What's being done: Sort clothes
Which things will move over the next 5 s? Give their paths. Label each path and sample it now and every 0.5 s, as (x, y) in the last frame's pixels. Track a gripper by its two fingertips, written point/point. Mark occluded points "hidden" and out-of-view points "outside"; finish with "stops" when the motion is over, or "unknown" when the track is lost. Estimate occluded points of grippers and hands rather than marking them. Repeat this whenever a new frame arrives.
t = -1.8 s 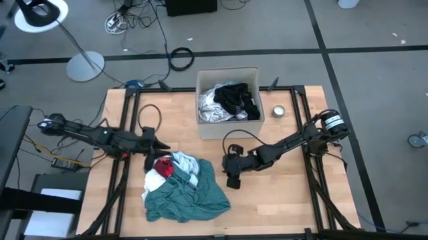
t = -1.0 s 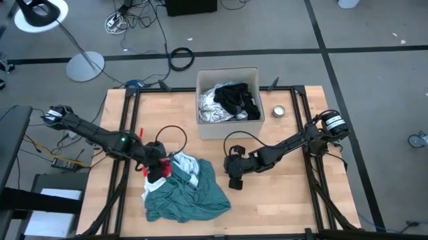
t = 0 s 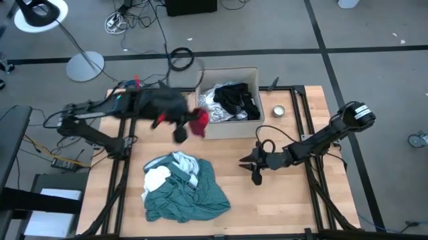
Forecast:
red sock: (199, 123) (210, 109) (222, 95) (224, 96) (224, 100) stops
small white sock: (156, 178) (156, 178) (156, 178) (156, 178) (156, 178) (156, 178) (156, 178) (156, 178) (156, 178) (156, 178) (164, 170)
robot's left gripper: (198, 117)/(198, 118) (231, 80)/(231, 81) (225, 83)/(227, 87) (205, 78)/(208, 82) (184, 107)/(186, 112) (175, 137)/(177, 141) (176, 146)/(178, 150) (176, 153)/(178, 157) (168, 164)/(170, 168) (161, 169)/(164, 172) (163, 172)/(163, 172)

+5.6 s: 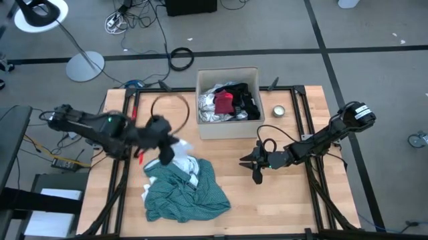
small white sock: (179, 152) (207, 110) (234, 103) (236, 111) stops
robot's left gripper: (179, 141)/(179, 141) (207, 96)/(207, 96) (233, 86)/(233, 86) (238, 106)/(239, 108) (235, 107)/(238, 111) (222, 100)/(224, 106) (200, 130)/(201, 137) (192, 162)/(193, 168) (190, 181)/(191, 186) (201, 175)/(201, 175) (219, 146)/(219, 146)

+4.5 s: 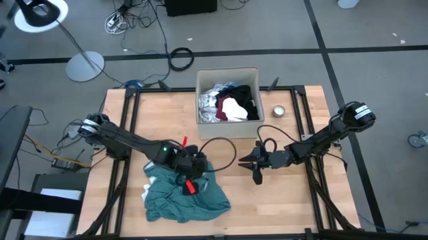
teal patterned shirt: (185, 190) (184, 188) (183, 187) (181, 185) (182, 184) (184, 178) (207, 140) (229, 117) (237, 125) (237, 130) (237, 131)
long white sock: (158, 187) (158, 186) (158, 184) (158, 183) (158, 183) (158, 183) (172, 167) (184, 153) stops
robot's left gripper: (201, 175)/(201, 175) (219, 146)/(219, 146) (225, 127)/(225, 127) (219, 118)/(219, 118) (182, 116)/(182, 116) (174, 135)/(174, 135) (178, 149)/(178, 149) (181, 155)/(181, 155) stops
robot's right gripper: (239, 164)/(239, 161) (235, 164)/(235, 160) (215, 163)/(215, 150) (183, 174)/(182, 162) (192, 157)/(192, 156) (203, 134)/(203, 134) (216, 83)/(216, 83) (247, 27)/(247, 27) (229, 52)/(229, 52) (226, 92)/(227, 92) (222, 108)/(227, 103)

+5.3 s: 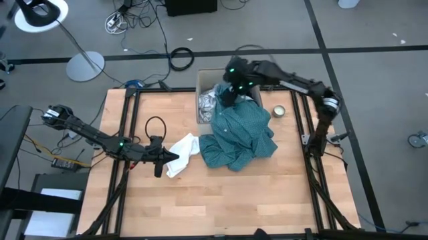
teal patterned shirt: (237, 131) (237, 130) (237, 130) (237, 130) (233, 129) (229, 130) (226, 124) (226, 122) stops
robot's right gripper: (225, 99)/(231, 94) (249, 96)/(255, 89) (266, 126)/(272, 118) (269, 147)/(276, 141) (247, 152)/(252, 146) (230, 152)/(230, 151) (216, 121)/(216, 121) (229, 65)/(229, 65) (226, 99)/(226, 99) (218, 112)/(220, 109) (226, 86)/(231, 82)

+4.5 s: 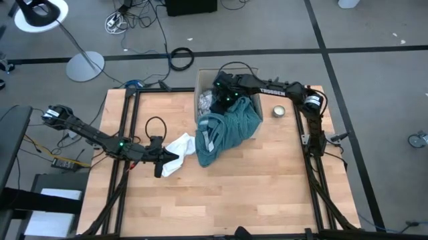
teal patterned shirt: (227, 125) (228, 122) (229, 121) (229, 121) (229, 121) (229, 120) (227, 118) (224, 113) (230, 99) (235, 95) (234, 97)
robot's right gripper: (218, 112)/(220, 109) (226, 86)/(231, 82) (244, 102)/(249, 95) (249, 145)/(253, 138) (236, 163)/(240, 157) (216, 165)/(219, 157) (205, 145)/(205, 144) (210, 117)/(210, 117) (221, 57)/(221, 57) (224, 60)/(224, 60) (236, 97)/(236, 97)

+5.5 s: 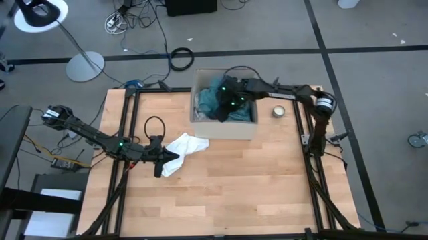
red sock: hidden hidden (208, 111) (210, 110) (215, 113) stops
small white sock: hidden hidden (215, 114) (218, 115) (223, 120) stops
teal patterned shirt: (224, 101) (216, 99) (218, 95) (223, 98) (229, 104) stops
long white sock: (181, 151) (181, 153) (181, 153) (181, 153) (181, 154) (181, 155) (180, 155) (180, 155) (183, 158) (190, 163) (199, 160)
grey fabric bin: (224, 104) (215, 103) (215, 103) (216, 104) (219, 108) stops
robot's left gripper: (180, 157)/(180, 157) (180, 157)/(180, 157) (180, 157)/(180, 157) (180, 157)/(180, 157) (180, 157)/(180, 157) (180, 157)/(180, 157) (178, 158)/(178, 158) (176, 154)/(176, 154) (179, 161)/(179, 163) (190, 165)/(190, 165) (195, 148)/(195, 148)
robot's right gripper: (222, 115)/(222, 115) (211, 110)/(211, 110) (214, 92)/(214, 92) (220, 104)/(221, 104) (231, 107)/(232, 106) (231, 103)/(235, 99) (251, 109)/(254, 103) (269, 129)/(273, 124) (259, 143)/(263, 138) stops

